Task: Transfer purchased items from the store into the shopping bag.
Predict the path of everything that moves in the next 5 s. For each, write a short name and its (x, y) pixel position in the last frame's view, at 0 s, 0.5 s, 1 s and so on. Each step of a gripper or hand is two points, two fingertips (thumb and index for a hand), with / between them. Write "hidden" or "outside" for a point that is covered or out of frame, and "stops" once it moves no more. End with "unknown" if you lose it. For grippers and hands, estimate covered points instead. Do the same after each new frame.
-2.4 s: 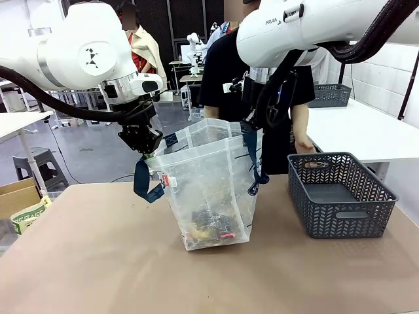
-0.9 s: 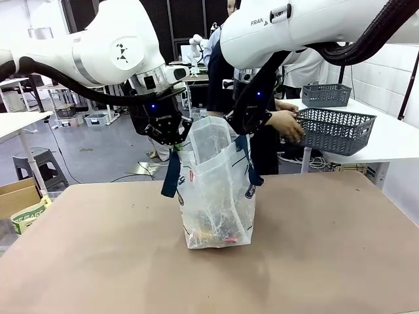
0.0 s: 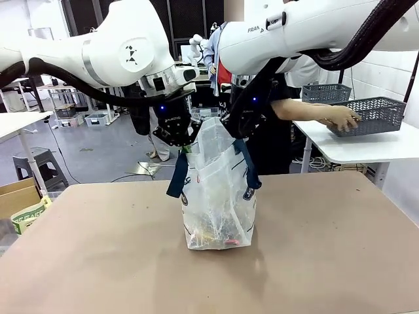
dark gray plastic basket: (365, 117) (372, 121) (378, 124) stops
dark gray plastic basket: (326, 96) (326, 96) (326, 96) (326, 96) (326, 96) (326, 96) (326, 96) (326, 96) (326, 96) (324, 97) (332, 101)
hand on the left: (350, 109)/(361, 119) (358, 112)/(370, 125) (353, 122)/(364, 136) (301, 157)/(302, 167) (271, 178)/(266, 186) (275, 177)/(271, 185) (279, 176)/(275, 184) (281, 176)/(277, 184) (281, 176)/(277, 184) (279, 175)/(275, 183) (278, 174)/(274, 182)
hand on the right: (325, 107)/(335, 110) (336, 107)/(343, 112) (345, 108)/(350, 114) outside outside outside outside outside (302, 105)/(297, 110) (315, 95)/(312, 100) (325, 96)/(322, 101)
robot's left gripper: (189, 157)/(188, 157) (190, 157)/(189, 157) (199, 154)/(198, 154) (202, 154)/(201, 154) (205, 153)/(204, 153) (208, 151)/(207, 152) (224, 142)/(209, 146) (229, 139)/(202, 148) (233, 150)/(204, 158) (229, 155)/(205, 160) (225, 156)/(214, 158)
robot's right gripper: (239, 149)/(239, 149) (239, 149)/(239, 149) (232, 148)/(232, 148) (232, 149)/(231, 149) (231, 150)/(230, 150) (229, 148)/(229, 148) stops

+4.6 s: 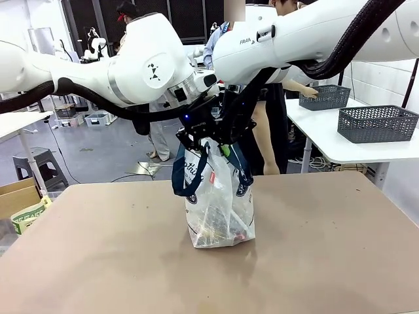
translucent shopping bag with navy handles: (218, 189) (219, 189) (219, 189) (220, 189) (220, 189) (220, 188) (220, 188) (220, 187) (220, 187) (214, 166) (180, 140)
dark gray plastic basket: (324, 97) (335, 102) (345, 107) (354, 111) stops
hand on the right: (318, 92)/(316, 97) (326, 97)/(324, 102) (334, 101)/(331, 107) (335, 102)/(333, 108) outside outside outside outside outside outside (242, 131)/(242, 139)
robot's left gripper: (229, 155)/(207, 159) (224, 156)/(216, 158) (220, 156)/(219, 156) (221, 157)/(220, 157) (221, 157)/(220, 157) (221, 157)/(220, 157) (221, 157)/(220, 157) (221, 157)/(220, 157) (221, 156)/(220, 157) (207, 128)/(206, 128) (170, 97)/(169, 97)
robot's right gripper: (228, 149)/(227, 149) (225, 149)/(225, 149) (224, 148)/(224, 148) (226, 147)/(221, 145) (243, 139)/(225, 134) (262, 126)/(244, 120) (277, 120)/(269, 123) (282, 112)/(276, 120) stops

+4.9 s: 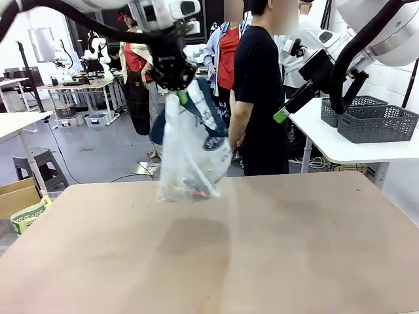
translucent shopping bag with navy handles: (192, 144) (131, 126) (94, 131) (95, 143) (84, 159) (59, 168) (34, 176) (35, 192) (36, 199) stops
hand on the left: outside (213, 158)/(213, 164) (209, 158)/(208, 164) (209, 155)/(206, 161) (212, 156)/(207, 163) (216, 160)/(212, 167) (221, 164)/(216, 171) (229, 162)/(230, 170) (231, 160)/(233, 167) (230, 158)/(230, 165) (228, 157)/(228, 163)
hand on the right: (241, 135)/(240, 144) (247, 115)/(252, 118) (245, 112)/(251, 116) (242, 110)/(249, 114) (236, 115)/(243, 121) (226, 125)/(229, 135) (216, 135)/(215, 148) outside outside (228, 144)/(228, 154) (228, 144)/(227, 154)
robot's left gripper: (181, 102)/(180, 102) (111, 78)/(110, 78) (71, 85)/(70, 84) (82, 95)/(80, 95) (66, 121)/(65, 121) (28, 125)/(27, 125) (8, 142)/(6, 142) (9, 167)/(7, 166) (9, 171)/(8, 170) (13, 171)/(7, 169) (22, 166)/(0, 161)

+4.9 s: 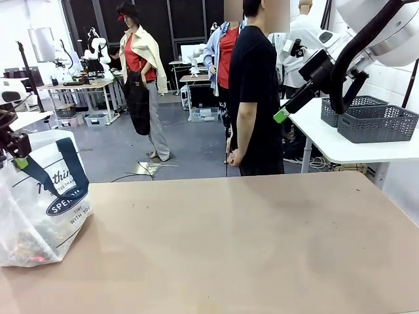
robot's left gripper: (22, 167)/(3, 163) (25, 162)/outside (24, 159)/outside (23, 155)/outside (41, 141)/(14, 135) (70, 138)/(64, 129) (87, 131)/(94, 120) (91, 132)/(101, 119) stops

